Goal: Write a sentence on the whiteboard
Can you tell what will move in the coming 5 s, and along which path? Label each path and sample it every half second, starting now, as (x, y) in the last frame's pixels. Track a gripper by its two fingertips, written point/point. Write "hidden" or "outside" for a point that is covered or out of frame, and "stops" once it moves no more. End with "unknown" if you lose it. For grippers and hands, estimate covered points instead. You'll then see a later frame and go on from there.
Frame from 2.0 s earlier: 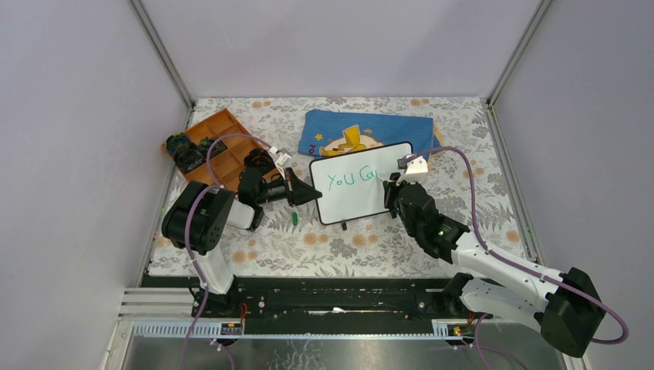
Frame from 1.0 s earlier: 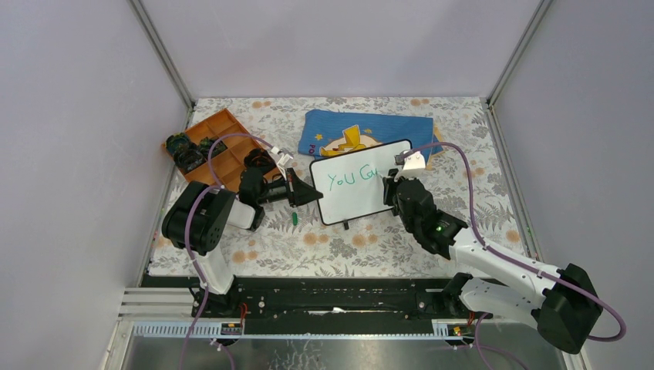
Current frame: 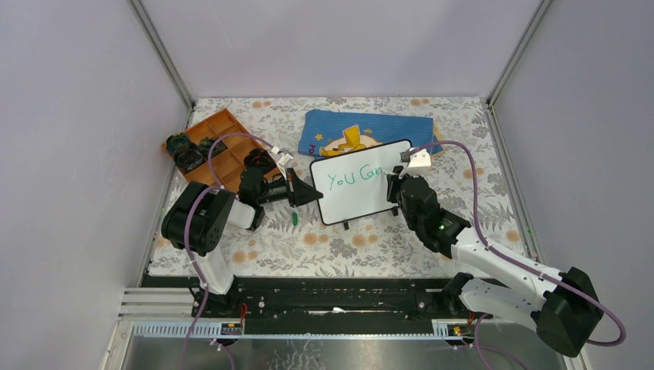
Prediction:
green marker: (392, 178) (396, 182) (371, 202) (355, 213) (351, 213) (350, 211) (348, 210) (349, 211) (349, 215) stops
robot's right gripper: (390, 175)/(393, 175) (393, 180)/(396, 179) (371, 195)/(373, 194) (351, 211)/(353, 210) (347, 209)/(350, 208) (347, 206)/(349, 205) (346, 207)/(348, 206) (347, 209)/(349, 208) (348, 215)/(351, 214) stops

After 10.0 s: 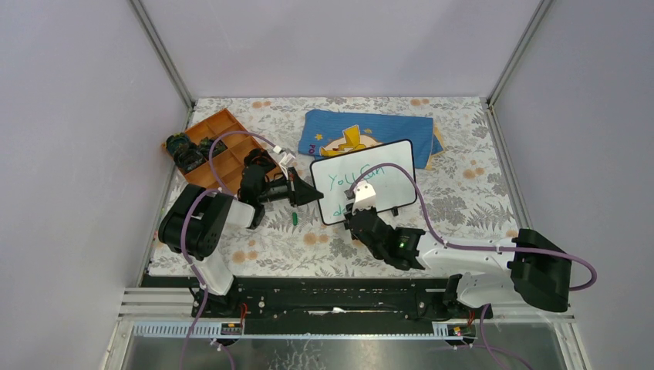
green marker: (348, 213) (365, 204) (368, 202) (369, 205) (369, 206) stops
robot's right gripper: (350, 214)/(353, 213) (361, 201)/(364, 200) (363, 198)/(365, 197) (365, 203)/(368, 202) (367, 204)/(369, 203) (368, 207)/(370, 207) stops

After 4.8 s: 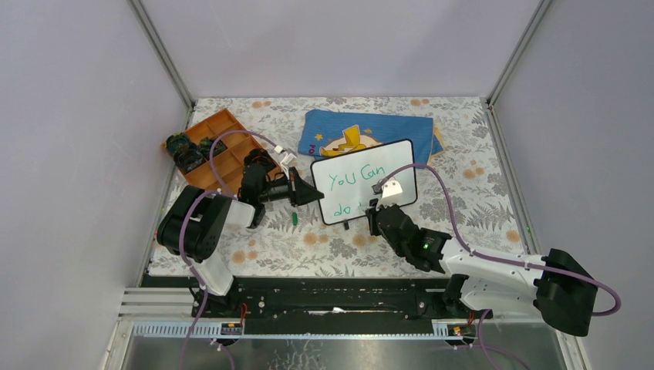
green marker: (371, 212) (373, 209) (376, 207) (378, 204) (378, 203) (378, 206) stops
robot's right gripper: (368, 210)/(370, 209) (371, 209)/(373, 209) (376, 204)/(378, 203) (375, 201)/(378, 201) (376, 199)/(378, 198) (377, 204)/(379, 204) (378, 210)/(380, 210) (377, 208)/(379, 207) stops

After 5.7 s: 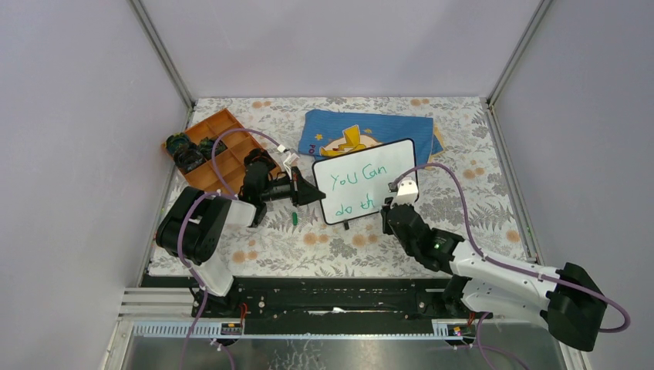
robot's right gripper: (384, 210)/(386, 209) (386, 205)/(389, 204) (386, 201)/(388, 201) (386, 200)/(388, 200) (390, 201)/(392, 201) (389, 205)/(391, 205) (387, 205)/(389, 205) (386, 204)/(388, 203) (386, 205)/(388, 204) (388, 208)/(391, 207) (394, 200)/(396, 200)

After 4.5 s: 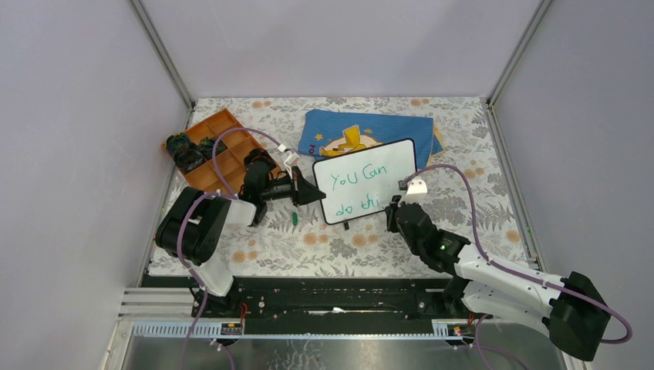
robot's right gripper: (388, 208)/(390, 207) (393, 201)/(396, 200) (395, 199)/(397, 199) (395, 197)/(397, 197) (392, 196)/(394, 196) (390, 197)/(392, 197) (394, 201)/(396, 201) stops

